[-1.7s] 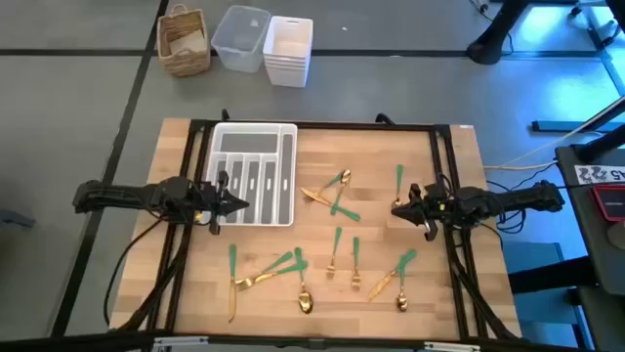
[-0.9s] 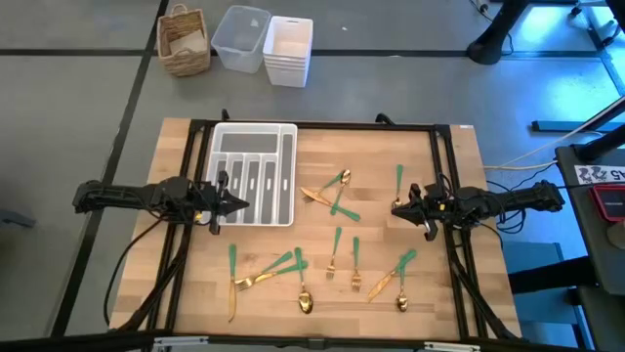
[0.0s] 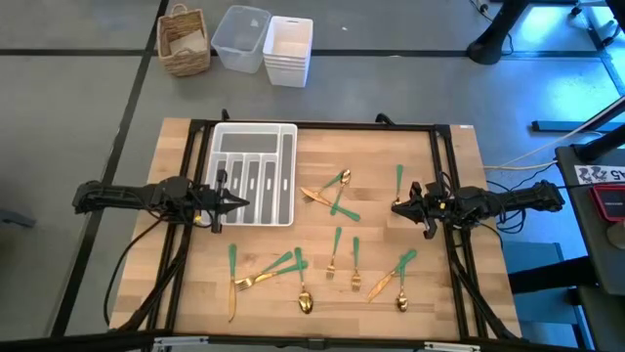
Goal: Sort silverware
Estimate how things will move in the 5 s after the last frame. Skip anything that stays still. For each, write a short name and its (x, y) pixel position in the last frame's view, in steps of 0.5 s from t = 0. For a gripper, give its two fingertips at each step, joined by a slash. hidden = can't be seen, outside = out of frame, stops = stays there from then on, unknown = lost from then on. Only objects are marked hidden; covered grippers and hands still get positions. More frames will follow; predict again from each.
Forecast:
robot's left gripper: (249, 204)/(249, 204) (234, 186)/(234, 186) (216, 155)/(216, 156) (278, 198)/(278, 198) (278, 245)/(278, 245) (269, 259)/(270, 259) (262, 268)/(265, 275) (269, 261)/(272, 269) (267, 264)/(269, 272) (267, 266)/(267, 267) (272, 265)/(272, 266)
robot's right gripper: (391, 209)/(391, 208) (397, 200)/(397, 200) (399, 192)/(399, 192) (406, 181)/(405, 181) (405, 178)/(404, 172) (396, 187)/(394, 180) (384, 196)/(382, 189) stops

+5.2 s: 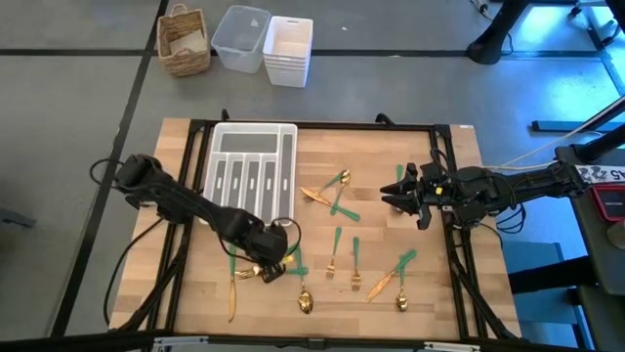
gold fork with green handle: (266, 263) (240, 216) (217, 193) (217, 192) (219, 191) (223, 188) stops
robot's left gripper: (274, 258)/(275, 259) (242, 208)/(243, 208) (220, 189)/(221, 189) (218, 185)/(218, 185) (219, 186)/(223, 186) (221, 190)/(226, 190) (228, 180)/(232, 181) stops
robot's right gripper: (382, 198)/(380, 190) (381, 202)/(379, 194) (365, 219)/(363, 209) (358, 224)/(356, 214) (358, 223)/(356, 213) (354, 207)/(355, 199) (339, 202)/(342, 196) (327, 207)/(330, 200) stops

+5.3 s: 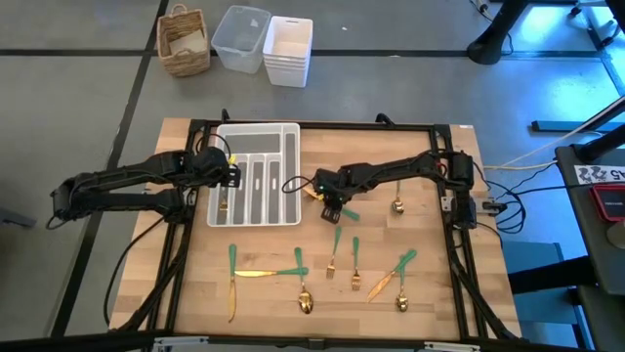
gold knife with green handle: (330, 203) (331, 200) (331, 198) (336, 180) (320, 176) (289, 183) (281, 186) (277, 189) (274, 192) stops
robot's left gripper: (228, 177)/(232, 178) (228, 177)/(232, 178) (228, 177)/(232, 178) (228, 177)/(232, 178) (229, 177)/(233, 177) (228, 177)/(233, 177) (228, 177)/(232, 177) (228, 177)/(232, 176) (228, 177)/(232, 176) (249, 169)/(251, 170) (261, 193)/(261, 195)
robot's right gripper: (330, 206)/(332, 201) (331, 204)/(332, 203) (330, 199)/(330, 198) (340, 186)/(340, 185) (306, 167)/(305, 166) (278, 191)/(277, 190) (274, 193)/(273, 192) (276, 183)/(275, 182) (278, 180)/(272, 177) (271, 166)/(267, 161) (301, 173)/(297, 165)

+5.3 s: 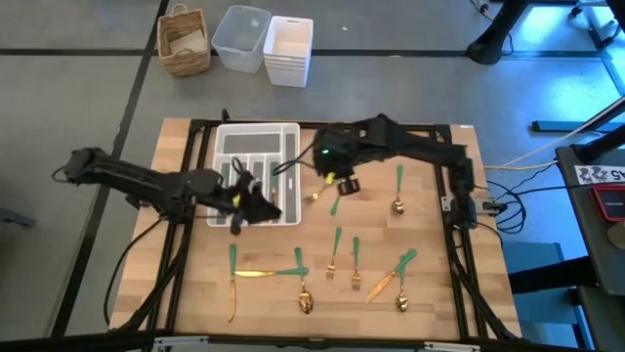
large gold spoon with green handle: (303, 282) (303, 282) (303, 282) (303, 282) (303, 282) (303, 282) (304, 283) (294, 265) (264, 217) (245, 187) (242, 184)
robot's left gripper: (282, 216)/(280, 219) (309, 264)/(306, 270) (315, 278)/(313, 284) (307, 276)/(301, 283) (307, 278)/(299, 284) (307, 282)/(300, 287) (305, 286)/(304, 287) (310, 286)/(310, 286) (267, 227)/(267, 227) (241, 189)/(241, 190) (233, 193)/(233, 193)
robot's right gripper: (331, 167)/(329, 158) (365, 175)/(365, 166) (396, 207)/(398, 197) (395, 232)/(401, 225) (386, 243)/(392, 238) (380, 251)/(386, 245) (380, 251)/(385, 245) (380, 251)/(386, 245) stops

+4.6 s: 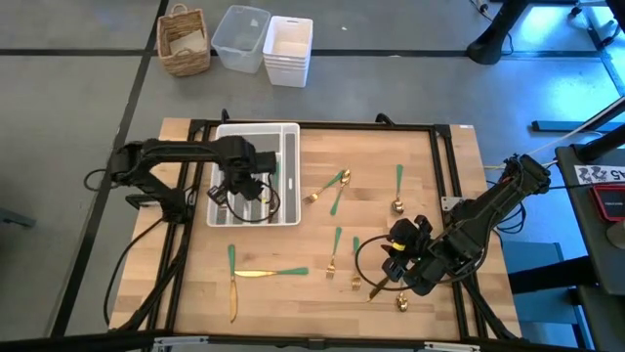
robot's left gripper: (236, 189)/(236, 189) (235, 193)/(235, 193) (241, 193)/(236, 196) (243, 198)/(240, 200) (244, 193)/(242, 195) (264, 194)/(264, 197) (268, 197)/(269, 200) (254, 183)/(254, 186) stops
robot's right gripper: (382, 247)/(387, 240) (381, 246)/(386, 240) (381, 246)/(386, 240) (381, 245)/(386, 238) (380, 242)/(385, 236) (370, 201)/(377, 199) (353, 184)/(361, 185) (388, 192)/(396, 191) (396, 197)/(404, 196) stops

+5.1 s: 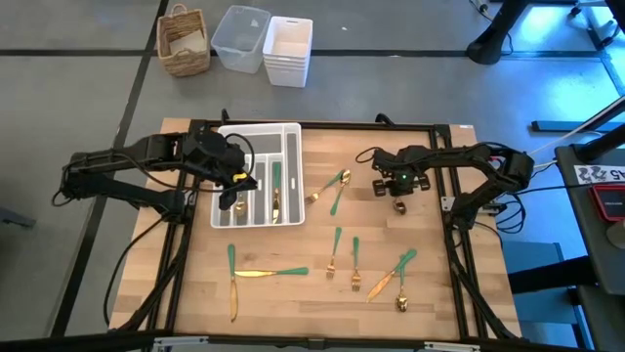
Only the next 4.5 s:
small gold spoon with green handle: (398, 192) (368, 185) (337, 179) (307, 173) (287, 171) (267, 169) (247, 167) (245, 174) (243, 181) (241, 187)
robot's left gripper: (256, 183)/(256, 187) (250, 181)/(250, 185) (221, 178)/(222, 180) (204, 177)/(204, 180) (197, 176)/(197, 179) stops
robot's right gripper: (398, 198)/(400, 198) (388, 192)/(389, 192) (365, 185)/(365, 185) (303, 177)/(303, 177) (252, 190)/(252, 190) (242, 180)/(242, 180) (245, 177)/(245, 177) (242, 186)/(242, 186) (242, 192)/(243, 192) (238, 191)/(241, 191)

